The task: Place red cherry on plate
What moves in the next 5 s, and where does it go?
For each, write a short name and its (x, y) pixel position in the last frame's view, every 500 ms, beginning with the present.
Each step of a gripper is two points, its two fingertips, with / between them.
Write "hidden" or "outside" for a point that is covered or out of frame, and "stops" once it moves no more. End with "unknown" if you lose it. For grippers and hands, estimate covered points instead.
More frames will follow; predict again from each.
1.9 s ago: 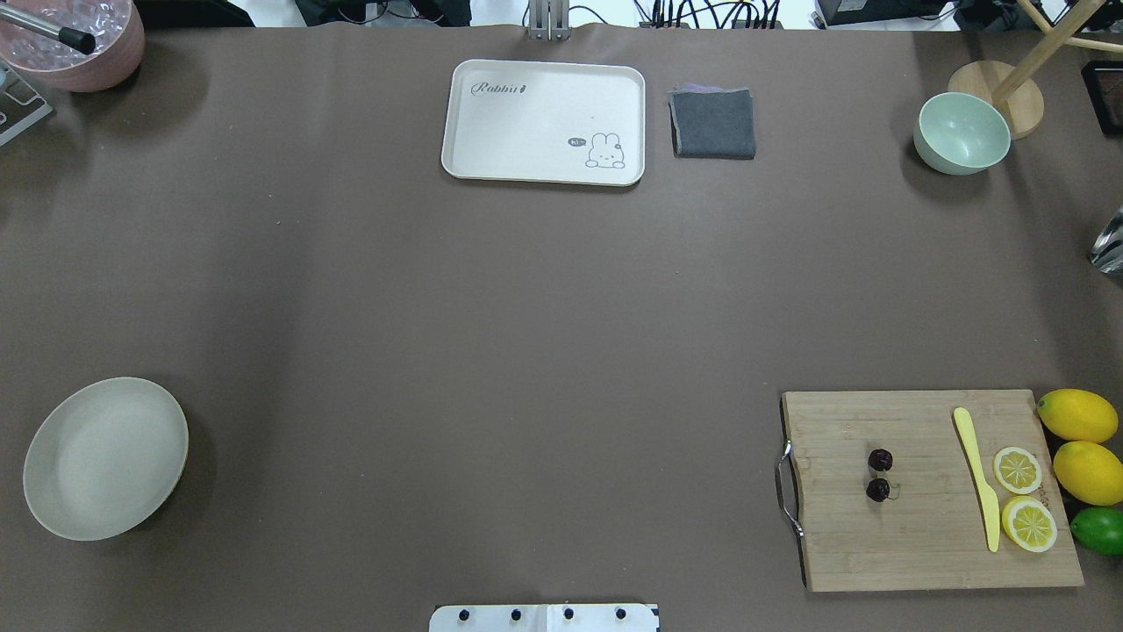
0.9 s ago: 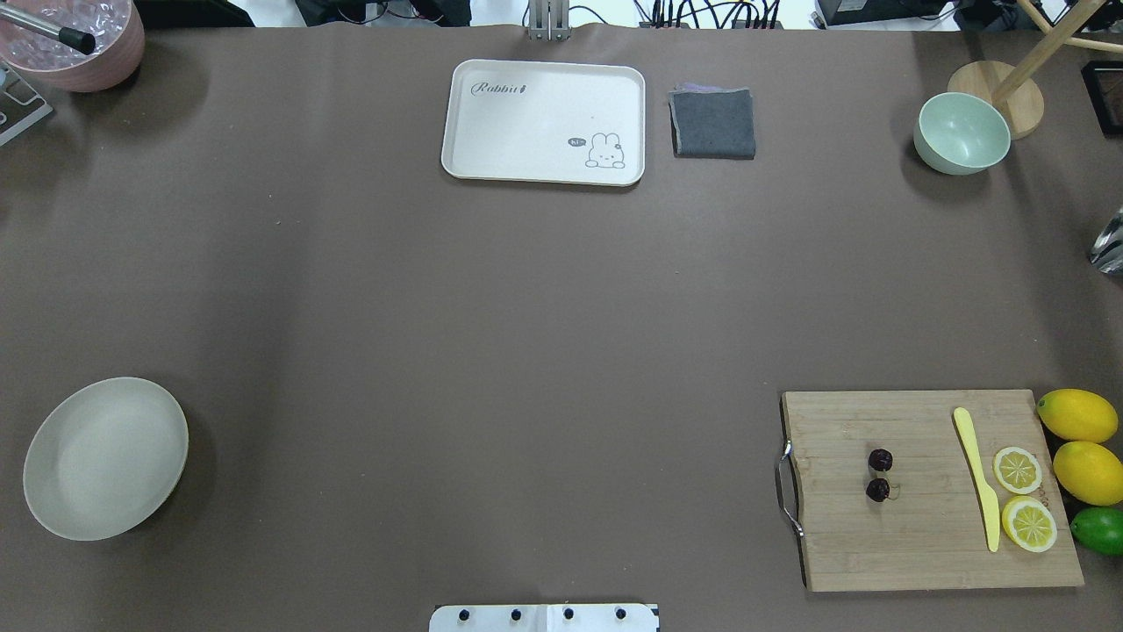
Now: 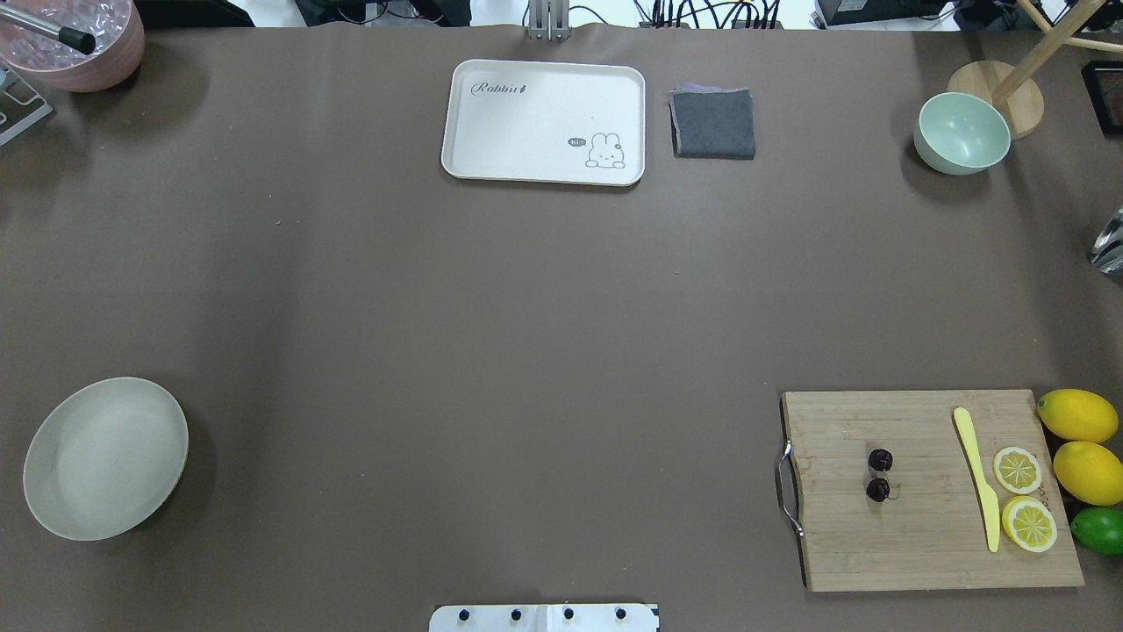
robot's left gripper: outside outside outside outside outside outside outside outside/(30, 335) (19, 396)/(63, 406) (40, 415)/(76, 426) (58, 420)/(79, 427)

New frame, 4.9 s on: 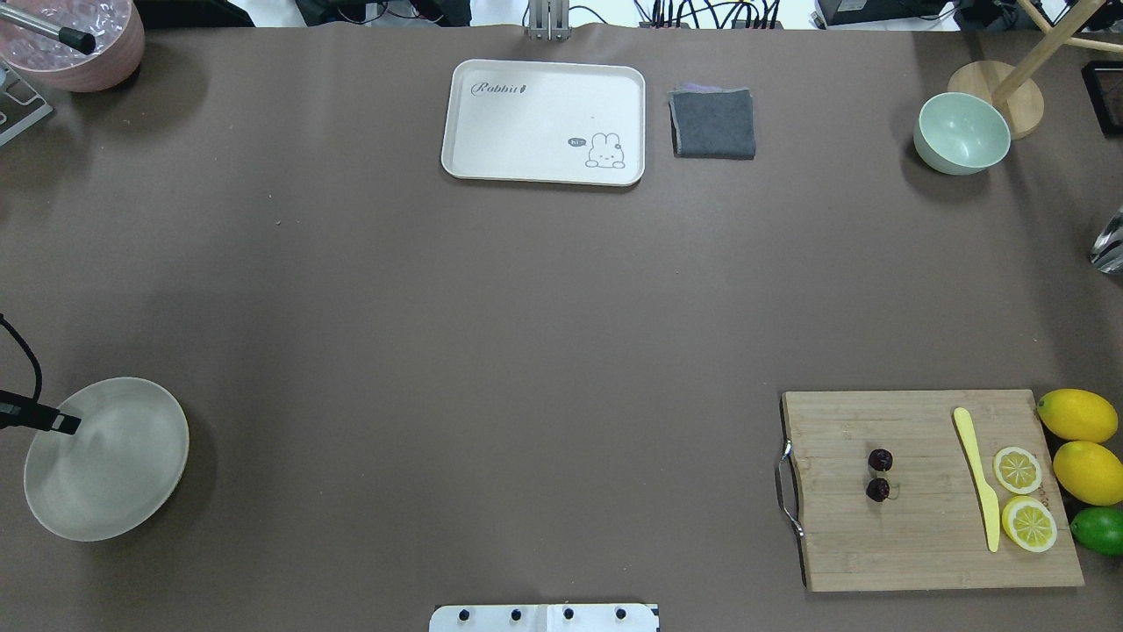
round cream plate: (105, 458) (123, 449) (130, 409) (274, 364) (422, 319) (500, 319) (540, 344) stops
robot's left gripper: (56, 420)/(80, 427) (70, 424)/(72, 424) (76, 390)/(77, 391) (201, 284)/(203, 283) (367, 287)/(369, 287) (451, 346)/(453, 345) (472, 353)/(475, 353) (460, 336)/(490, 329) (401, 273)/(458, 265) (366, 231)/(425, 232) (359, 228)/(417, 229)
robot's right gripper: outside outside outside outside outside outside outside outside (1026, 274)/(1098, 291) (927, 350)/(996, 374) (873, 433)/(942, 455)

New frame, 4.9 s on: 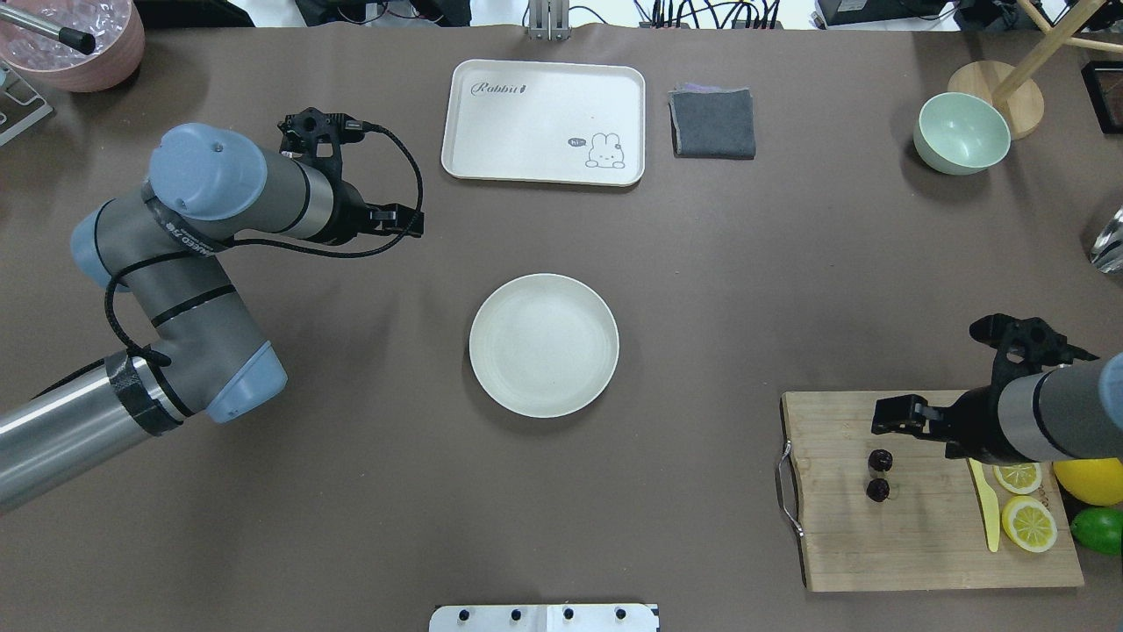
pair of dark red cherries: (879, 474) (879, 474) (879, 474) (878, 474) (872, 467) (862, 451) (741, 393) (607, 331) (570, 345) (544, 356) (544, 360)
robot's left gripper: (359, 228)/(418, 229) (358, 227)/(417, 229) (359, 227)/(417, 229) (360, 229)/(418, 231) (361, 231)/(419, 232) (359, 228)/(418, 230) (304, 210)/(363, 218) (200, 185)/(259, 197) (127, 163)/(186, 178) (101, 164)/(162, 181) (58, 175)/(117, 191)
robot's right gripper: (880, 424)/(949, 446) (859, 462)/(926, 481) (862, 479)/(916, 493) (878, 482)/(891, 486) (887, 479)/(890, 480) (875, 459)/(877, 459) (740, 394)/(743, 395) (619, 337)/(621, 338) (560, 349)/(562, 349) (543, 357)/(554, 360) (545, 301)/(608, 318)

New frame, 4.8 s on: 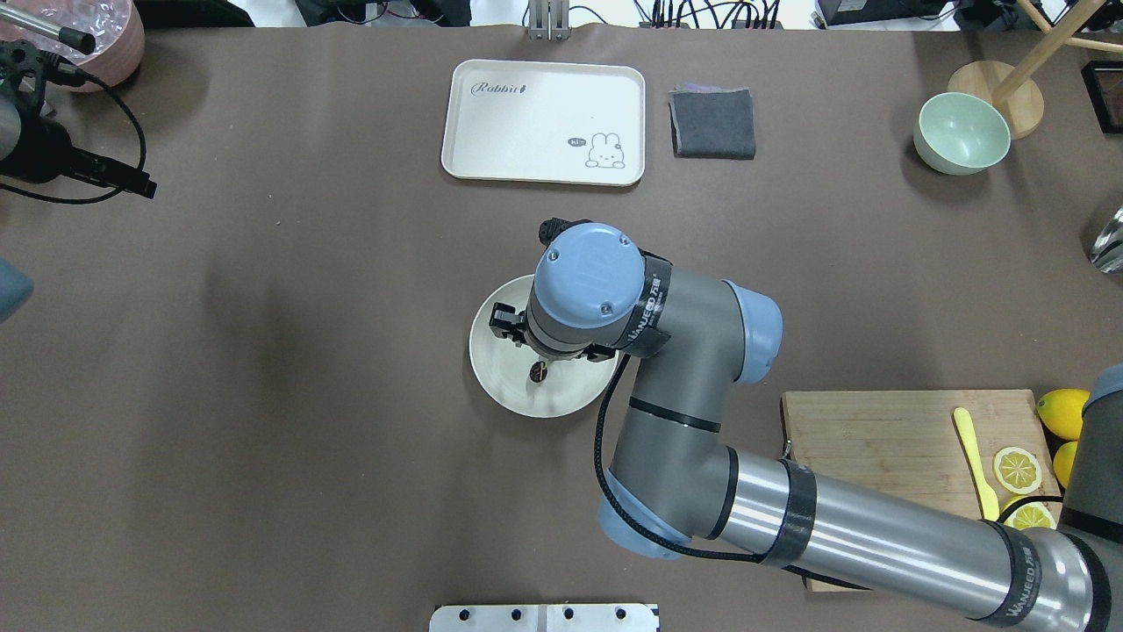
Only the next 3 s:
robot's left gripper: (88, 173)/(148, 189) outside/(43, 185) outside outside outside stops
robot's right gripper: (529, 338)/(573, 349) (645, 248)/(716, 262) (936, 204)/(1010, 202) outside outside outside outside

